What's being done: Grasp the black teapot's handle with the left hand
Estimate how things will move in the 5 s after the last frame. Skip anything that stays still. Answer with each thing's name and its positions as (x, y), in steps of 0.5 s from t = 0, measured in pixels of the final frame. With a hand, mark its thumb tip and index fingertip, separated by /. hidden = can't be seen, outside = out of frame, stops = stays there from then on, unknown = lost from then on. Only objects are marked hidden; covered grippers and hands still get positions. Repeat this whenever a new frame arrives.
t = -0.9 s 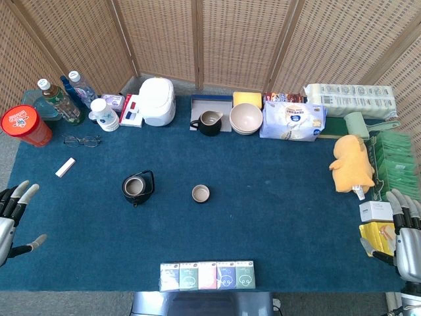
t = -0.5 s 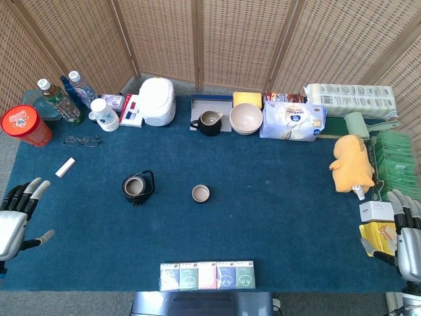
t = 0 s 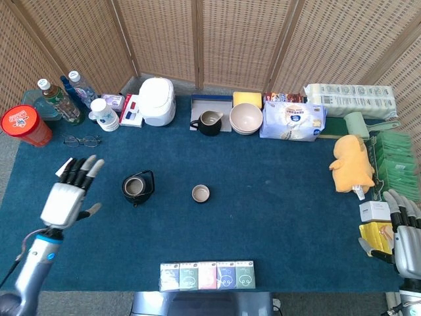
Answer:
black teapot: (137, 188) (137, 188) (137, 188) (141, 187) (148, 186) (150, 186) (150, 186) (150, 186) (150, 186) (151, 187) (152, 190)
left robot hand: (100, 205)/(103, 161) (127, 199)/(141, 159) (119, 201)/(132, 161) (124, 197)/(138, 157) (136, 199)/(151, 159) (146, 202)/(162, 162) (140, 191)/(157, 148) (144, 183)/(166, 142) (151, 180)/(175, 142) (159, 179)/(179, 148) (163, 177)/(174, 159)

